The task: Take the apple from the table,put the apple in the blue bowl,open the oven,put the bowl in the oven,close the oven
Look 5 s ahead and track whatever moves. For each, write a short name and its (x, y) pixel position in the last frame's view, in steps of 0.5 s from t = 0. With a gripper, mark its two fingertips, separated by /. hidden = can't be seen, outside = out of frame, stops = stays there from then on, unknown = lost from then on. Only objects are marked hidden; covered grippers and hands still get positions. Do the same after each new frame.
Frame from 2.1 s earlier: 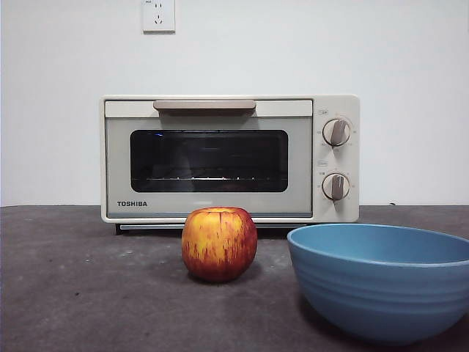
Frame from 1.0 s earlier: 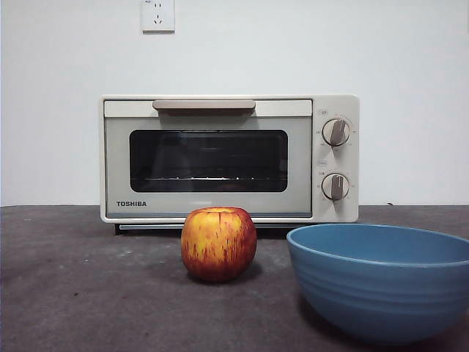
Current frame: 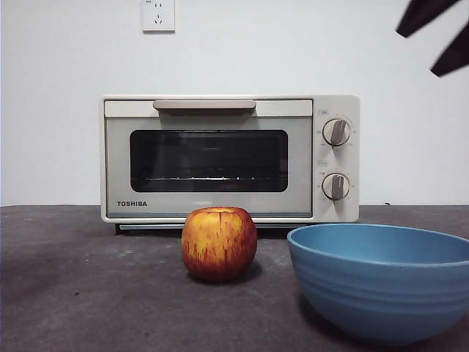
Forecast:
red and yellow apple: (219, 245) (219, 245) (219, 245) (222, 245) (252, 193) (315, 96) (378, 237) (388, 274) stops
left gripper: outside outside outside outside outside outside outside outside (50, 28)/(55, 22) (139, 46)/(143, 40) (169, 74)/(172, 69)
right gripper: (400, 34)/(435, 73) (275, 73)/(330, 115) (192, 177)/(260, 188) (183, 246)/(251, 237) (213, 211)/(280, 200) (272, 114)/(346, 112) (329, 261)/(413, 242) (330, 261)/(418, 243) (365, 123)/(422, 111) (444, 166)/(468, 154) (459, 192)/(468, 178)

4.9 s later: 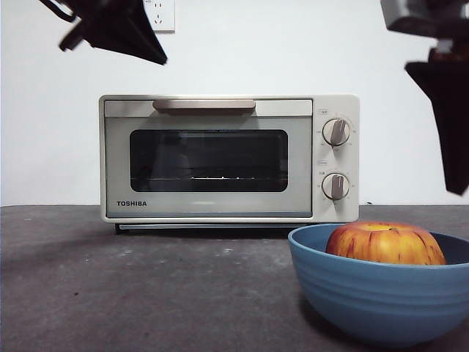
red and yellow apple: (385, 271) (385, 271) (385, 271) (385, 271) (385, 271) (385, 271) (385, 271) (385, 271) (383, 267) (282, 141) (232, 143)
blue bowl: (387, 284) (387, 284) (387, 284) (387, 284) (387, 284) (387, 284) (387, 284) (387, 284) (384, 279) (282, 151) (233, 150)
oven door with window and handle: (209, 158) (209, 158) (209, 158) (207, 164) (201, 193) (199, 230) stops
left gripper: (163, 64)/(167, 59) (181, 100)/(186, 95) (191, 103)/(196, 99) (204, 120)/(209, 116) (194, 165)/(202, 161) (162, 110)/(168, 106) (83, 60)/(89, 54) (30, 110)/(39, 103) (29, 110)/(39, 103) (33, 107)/(42, 100) (33, 107)/(42, 100)
right gripper: (455, 194)/(468, 180) (468, 186)/(468, 173) (468, 142)/(468, 132) outside outside (454, 170)/(468, 159) (415, 226)/(468, 214) (414, 265)/(468, 252) (432, 260)/(451, 261) (330, 145)/(343, 144) (271, 150)/(276, 153)

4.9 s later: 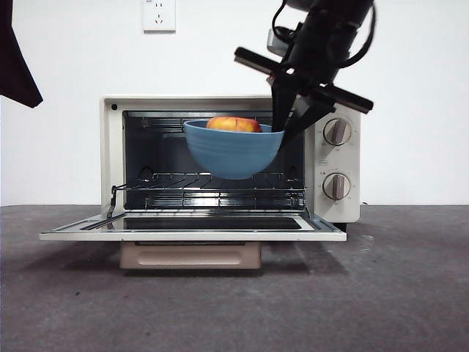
red and yellow apple: (234, 142) (227, 148) (225, 155) (224, 155) (224, 155) (224, 155) (224, 155) (226, 153) (226, 143) (226, 146) (226, 148)
blue bowl: (234, 149) (228, 154) (226, 162) (226, 162) (226, 162) (226, 162) (227, 162) (229, 160) (229, 150) (229, 153) (229, 155)
oven door with window and handle: (199, 230) (199, 230) (199, 230) (199, 230) (199, 230) (199, 230) (199, 230) (201, 223) (205, 174) (208, 164) (209, 158)
left gripper: (33, 107)/(42, 100) (33, 107)/(42, 100) (33, 107)/(42, 100) (33, 107)/(42, 100) (39, 111)/(47, 105) (48, 192)/(55, 186) (61, 249)/(67, 243) (75, 245)/(81, 238) (98, 195)/(102, 190) (105, 158)/(108, 153) (97, 118)/(100, 112)
right gripper: (273, 148)/(278, 152) (264, 155)/(267, 159) (261, 156)/(265, 162) (257, 135)/(271, 141) (285, 59)/(302, 65) (345, 10)/(363, 19) (408, 5)/(427, 17) (413, 0)/(428, 11) (413, 0)/(428, 11) (412, 0)/(427, 11) (399, 0)/(415, 5)

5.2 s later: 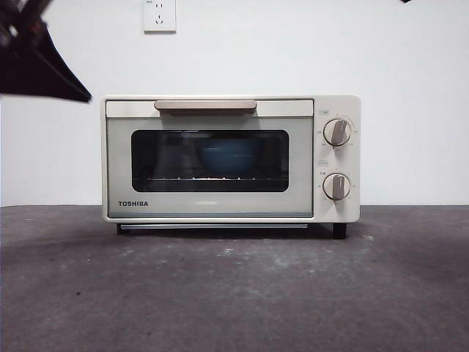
left gripper: (87, 102)/(91, 96) (32, 22)/(38, 14) (0, 6)/(4, 0) (0, 7)/(4, 1) (0, 7)/(4, 1) outside outside outside outside outside outside
right gripper: (388, 0)/(405, 1) (330, 37)/(348, 49) (326, 35)/(331, 40) (328, 36)/(334, 42) (328, 36)/(334, 42) (328, 36)/(334, 42) (328, 36)/(334, 42) (328, 36)/(334, 42) (328, 36)/(334, 42) (328, 36)/(334, 42) (340, 32)/(346, 38)

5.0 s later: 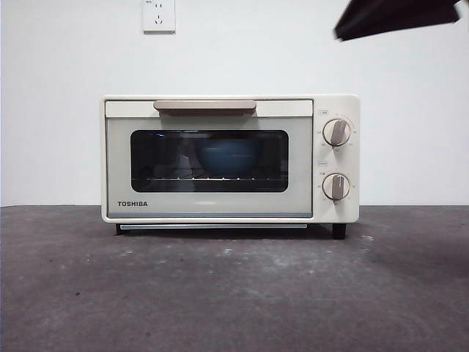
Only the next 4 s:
right gripper: (335, 34)/(341, 40) (459, 0)/(464, 3) outside outside outside outside outside outside outside

